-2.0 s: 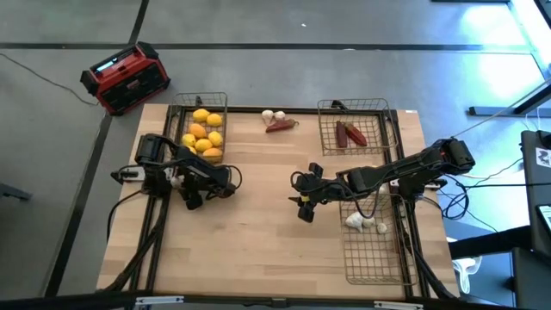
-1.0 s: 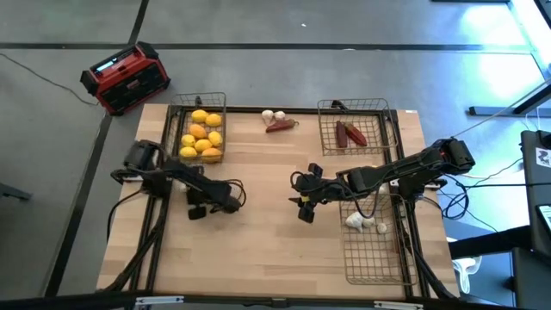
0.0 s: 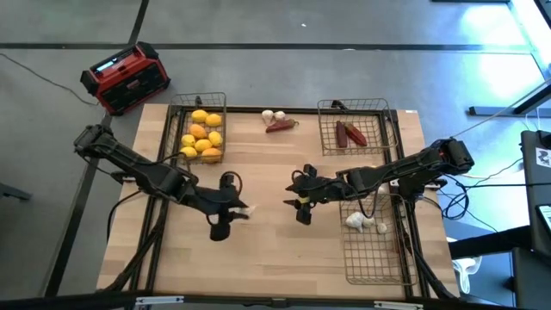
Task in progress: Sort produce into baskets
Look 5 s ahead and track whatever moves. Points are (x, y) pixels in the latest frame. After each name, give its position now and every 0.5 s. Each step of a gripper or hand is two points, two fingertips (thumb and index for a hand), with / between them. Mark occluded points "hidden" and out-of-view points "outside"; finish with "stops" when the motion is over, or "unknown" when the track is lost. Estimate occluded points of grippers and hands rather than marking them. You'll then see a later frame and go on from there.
white garlic bulb: (246, 211) (250, 214) (253, 216) (257, 219) (257, 219) (284, 221) (318, 225) (346, 228) (352, 231) (358, 234) (362, 237)
robot's left gripper: (248, 209)/(247, 216) (258, 213)/(257, 220) (258, 214)/(257, 221) (258, 214)/(257, 221) (259, 209)/(257, 224) (259, 208)/(257, 224) (259, 205)/(258, 220) (260, 201)/(260, 216) stops
robot's right gripper: (284, 201)/(287, 190) (267, 214)/(267, 203) (264, 222)/(262, 212) (263, 218)/(263, 217) (264, 218)/(263, 217) (283, 212)/(283, 211) (319, 218)/(319, 217) (359, 232)/(359, 231) (368, 238)/(369, 238) (366, 234)/(367, 234) (369, 244)/(373, 237)

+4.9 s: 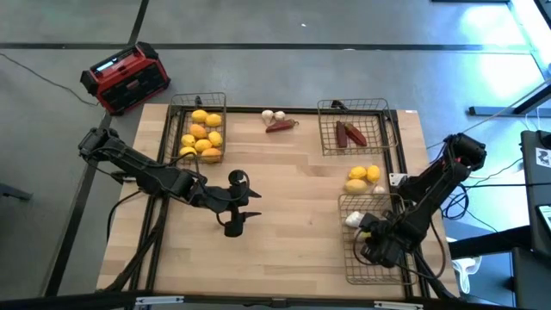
robot's left gripper: (261, 198)/(261, 213) (261, 198)/(261, 213) (261, 198)/(261, 213) (262, 197)/(262, 212) (262, 193)/(263, 208) (263, 187)/(265, 202) stops
robot's right gripper: (366, 240)/(369, 235) (362, 243)/(367, 234) (324, 201)/(328, 191) (298, 177)/(307, 158) (287, 159)/(293, 141) (288, 147)/(292, 132) (284, 131)/(288, 118) (286, 132)/(290, 120) (286, 134)/(289, 122) (287, 132)/(289, 125) (288, 134)/(291, 129)

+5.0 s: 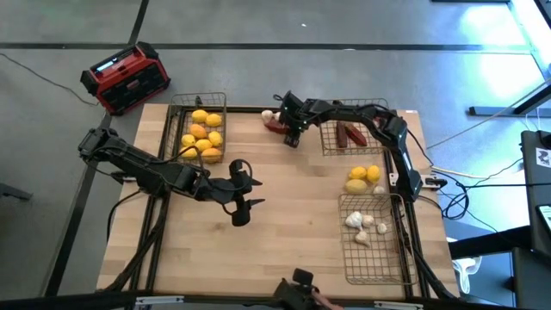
red sweet potato: (279, 127) (296, 120) (314, 113) (331, 105) (337, 116) (333, 119) (332, 125) (331, 131) stops
robot's left gripper: (262, 185)/(264, 199) (262, 185)/(264, 199) (262, 185)/(264, 199) (262, 185)/(264, 199) (262, 183)/(264, 197) (263, 184)/(265, 199) (265, 186)/(268, 201) (265, 186)/(268, 201) (265, 186)/(268, 201) (261, 184)/(263, 199) (241, 177)/(242, 191)
robot's right gripper: (288, 134)/(291, 129) (293, 126)/(296, 120) (321, 114)/(324, 107) (344, 115)/(349, 109) (345, 127)/(351, 123) (338, 129)/(344, 126) (336, 136)/(341, 133) (336, 138)/(342, 134) (335, 135)/(344, 129) (325, 120)/(334, 114) (294, 131)/(300, 122)

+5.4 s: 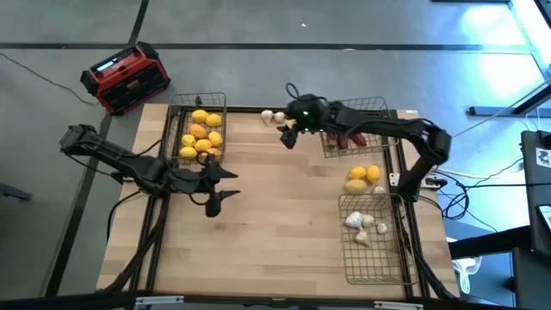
hand on the right: outside (298, 304)/(305, 293) (298, 294)/(307, 278) outside (289, 302)/(300, 295) (289, 301)/(300, 294) (292, 298)/(303, 292) (283, 299)/(296, 293) (275, 302)/(289, 294) (272, 302)/(286, 294) (270, 301)/(285, 295)
robot's left gripper: (238, 177)/(239, 192) (239, 173)/(241, 187) (239, 169)/(242, 182) stops
robot's right gripper: (278, 128)/(285, 119) (274, 116)/(281, 107) (278, 117)/(284, 110) (276, 121)/(282, 115) (276, 123)/(283, 118) (275, 123)/(280, 118) (277, 120)/(279, 118) (274, 116)/(275, 115) (265, 111)/(274, 105) (265, 121)/(275, 116) (264, 119)/(273, 116)

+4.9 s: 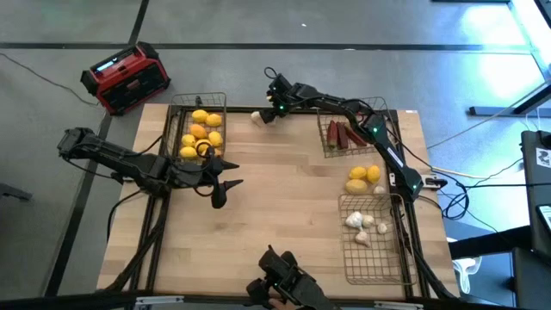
white garlic bulb: (270, 120) (269, 119) hidden hidden (269, 113) (282, 113) (309, 139) (334, 165) (350, 191) (365, 216) (368, 223)
robot's right gripper: (264, 119)/(273, 115) (264, 121)/(269, 118) (265, 126)/(274, 123) (264, 126)/(270, 124) (271, 119)/(275, 116) (283, 119)/(288, 113) (307, 141)/(311, 132) (332, 173)/(336, 163) (363, 205)/(368, 197) (373, 221)/(379, 214) (375, 220)/(382, 215)

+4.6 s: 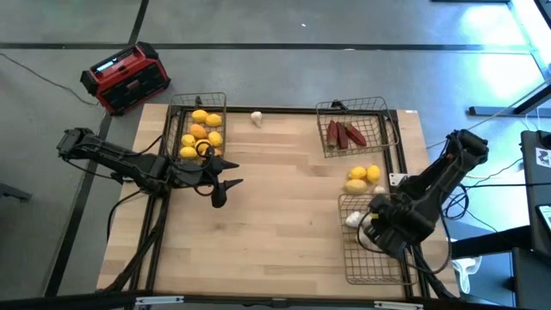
robot's left gripper: (240, 167)/(243, 180) (239, 167)/(243, 180) (239, 167)/(243, 180) (239, 166)/(243, 178) (243, 166)/(247, 178) (255, 146)/(263, 156) (260, 127)/(269, 135) (254, 124)/(264, 130) (256, 123)/(266, 129) (255, 124)/(265, 129) (253, 119)/(263, 124)
robot's right gripper: (375, 219)/(381, 213) (375, 219)/(382, 214) (373, 220)/(383, 213) (370, 228)/(380, 218) (336, 205)/(345, 192) (328, 189)/(337, 177) stops

